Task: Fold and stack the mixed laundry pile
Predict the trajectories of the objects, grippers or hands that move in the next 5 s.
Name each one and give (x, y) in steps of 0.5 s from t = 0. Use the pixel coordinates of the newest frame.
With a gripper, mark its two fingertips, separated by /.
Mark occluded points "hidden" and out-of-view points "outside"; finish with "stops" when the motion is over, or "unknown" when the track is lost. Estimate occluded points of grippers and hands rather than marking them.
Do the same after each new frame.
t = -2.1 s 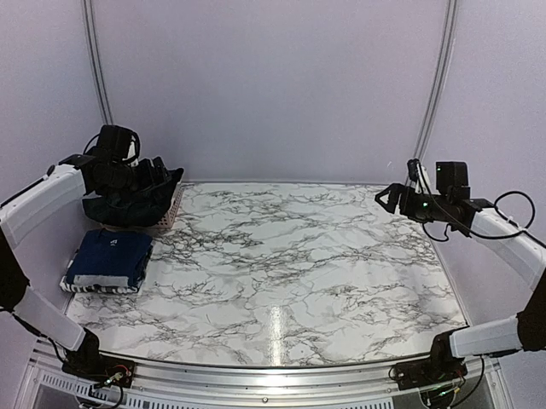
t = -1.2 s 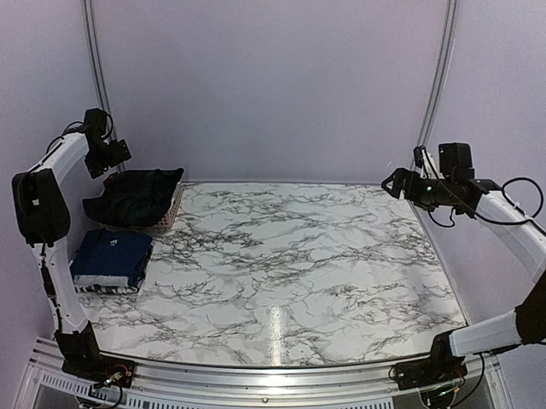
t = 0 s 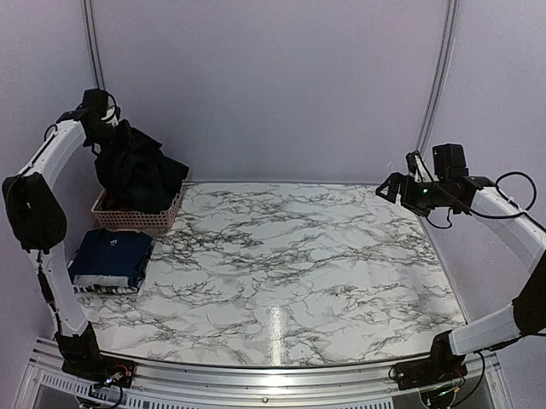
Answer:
dark green plaid skirt: (138, 172) (197, 207) (269, 271) (304, 302) (304, 301) (307, 298) (319, 291) (326, 280) (322, 248) (292, 200) (261, 227)
robot's left gripper: (134, 145)/(135, 144) (218, 99)/(219, 98) (172, 189)/(197, 180) (197, 265)/(219, 268) (201, 271)/(223, 272) (213, 272)/(233, 273) (231, 264)/(250, 261) (249, 262)/(256, 261) (241, 203)/(241, 203) (208, 130)/(208, 130) (189, 113)/(189, 113)
robot's right gripper: (376, 191)/(400, 202) (372, 188)/(394, 198) (372, 197)/(392, 205) (334, 253)/(351, 255) (330, 285)/(345, 280) (350, 245)/(350, 245) (348, 218)/(348, 218) (350, 210)/(350, 210) (370, 185)/(370, 185) (395, 138)/(395, 138) (381, 141)/(382, 141)

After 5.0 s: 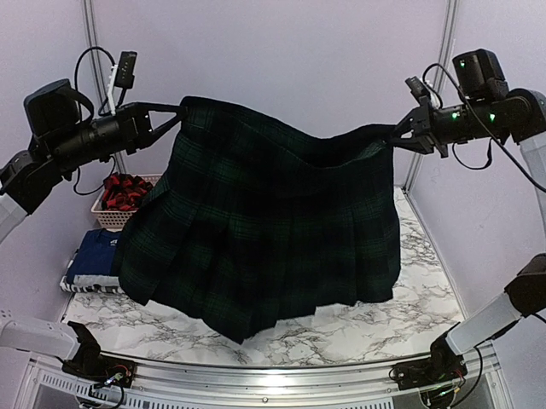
dark green plaid skirt: (260, 224) (275, 260) (279, 274) (279, 275) (278, 280) (276, 285) (274, 285) (255, 279) (244, 269) (251, 266) (270, 261)
robot's left gripper: (187, 111)/(187, 111) (196, 175)/(220, 165) (193, 226)/(222, 224) (194, 263)/(223, 264) (197, 255)/(226, 259) (216, 211)/(244, 214) (218, 269)/(248, 275) (226, 229)/(253, 229) (214, 228)/(244, 232) (191, 258)/(221, 263) (177, 264)/(206, 254)
robot's right gripper: (383, 140)/(383, 140) (357, 162)/(378, 177) (334, 236)/(350, 241) (327, 265)/(341, 267) (325, 294)/(338, 295) (307, 240)/(319, 242) (309, 255)/(317, 254) (290, 295)/(298, 294) (284, 271)/(294, 271) (308, 269)/(316, 269) (304, 250)/(319, 244)

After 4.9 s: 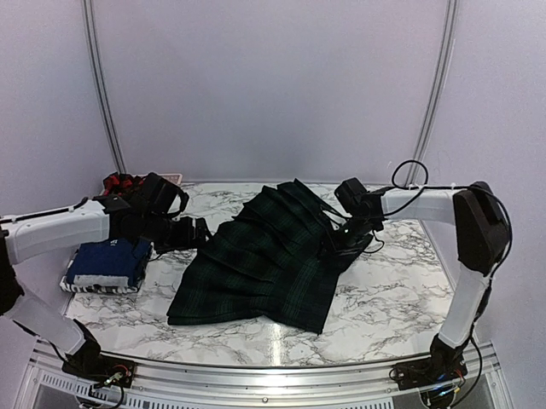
dark green plaid skirt: (270, 261) (270, 261) (270, 261) (272, 259) (266, 257) (257, 267) (262, 254) (278, 258) (285, 259) (286, 249) (295, 256)
robot's left gripper: (182, 245)/(212, 240) (168, 295)/(189, 274) (187, 328)/(212, 305) (196, 323)/(208, 300) (178, 282)/(178, 282) (154, 212)/(154, 212) (241, 166)/(241, 166) (291, 195)/(291, 195) (298, 209)/(298, 209) (315, 171)/(315, 171) (307, 209)/(319, 201)
robot's right gripper: (317, 257)/(330, 255) (304, 304)/(317, 290) (312, 334)/(324, 316) (307, 334)/(315, 321) (284, 323)/(284, 323) (238, 329)/(238, 328) (287, 288)/(288, 288) (328, 296)/(328, 296) (328, 295)/(328, 295) (343, 285)/(343, 285) (347, 300)/(348, 300)

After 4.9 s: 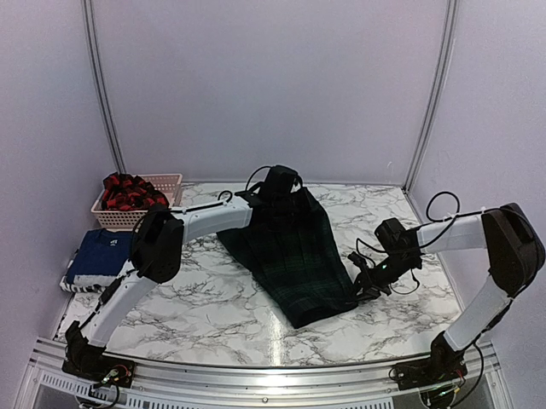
robot's left gripper: (314, 207)/(317, 204) (279, 196)/(305, 185) (277, 247)/(302, 240) (261, 241)/(282, 235) (293, 258)/(314, 253) (285, 293)/(303, 285) (278, 296)/(296, 291) (281, 311)/(298, 309) (270, 275)/(298, 294) (272, 293)/(282, 330) (289, 298)/(291, 324)
robot's right gripper: (348, 299)/(348, 300) (349, 276)/(359, 279) (339, 284)/(345, 286) (322, 293)/(327, 295) (318, 257)/(323, 261) (313, 290)/(318, 294) (315, 294)/(319, 297) (317, 297)/(321, 301) (317, 269)/(322, 271) (306, 263)/(311, 265) (298, 274)/(303, 276)

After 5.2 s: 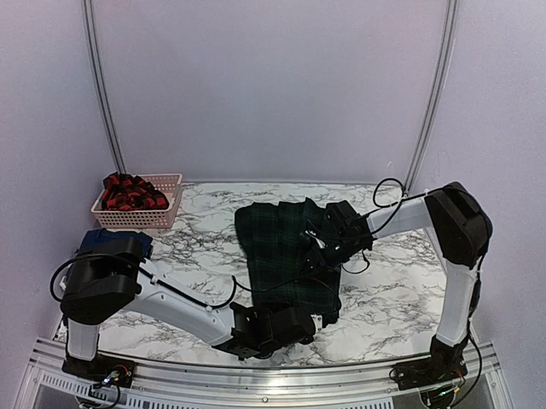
dark green plaid skirt: (291, 260) (289, 265) (285, 275) (280, 286) (277, 295) (276, 303) (276, 308) (274, 304) (275, 300) stops
robot's left gripper: (288, 298)/(289, 316) (287, 306)/(287, 306) (279, 311)/(279, 312) (275, 289)/(275, 289) (274, 302)/(274, 302) (269, 276)/(270, 276) (268, 289)/(269, 289) (261, 274)/(261, 275) (266, 271)/(266, 271) (271, 265)/(272, 271) (240, 223)/(259, 235)
robot's right gripper: (296, 278)/(301, 280) (294, 271)/(300, 273) (276, 268)/(282, 269) (266, 326)/(270, 325) (263, 265)/(269, 263) (269, 332)/(274, 328) (265, 270)/(272, 269) (271, 278)/(278, 278) (272, 277)/(279, 277) (302, 215)/(310, 219) (317, 252)/(325, 255)

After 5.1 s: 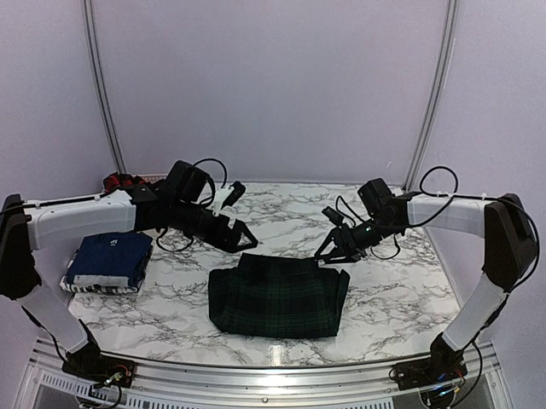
dark green plaid skirt: (277, 299) (278, 297) (281, 286) (286, 288) (281, 280) (269, 281) (266, 278) (266, 278) (263, 276) (264, 275) (266, 273)
robot's left gripper: (234, 235)/(256, 244) (239, 262)/(258, 260) (261, 241)/(264, 240) (255, 254)/(261, 253) (232, 208)/(255, 201) (263, 275)/(277, 268) (218, 264)/(242, 251) (195, 286)/(217, 271) (225, 286)/(246, 274) (239, 283)/(251, 275) (244, 278)/(246, 277)
robot's right gripper: (316, 257)/(325, 261) (308, 270)/(315, 272) (319, 260)/(319, 260) (319, 269)/(320, 269) (313, 265)/(314, 265) (302, 262)/(302, 262) (298, 261)/(310, 260) (306, 259)/(320, 259) (294, 283)/(306, 284) (292, 283)/(303, 284) (287, 284)/(299, 283)

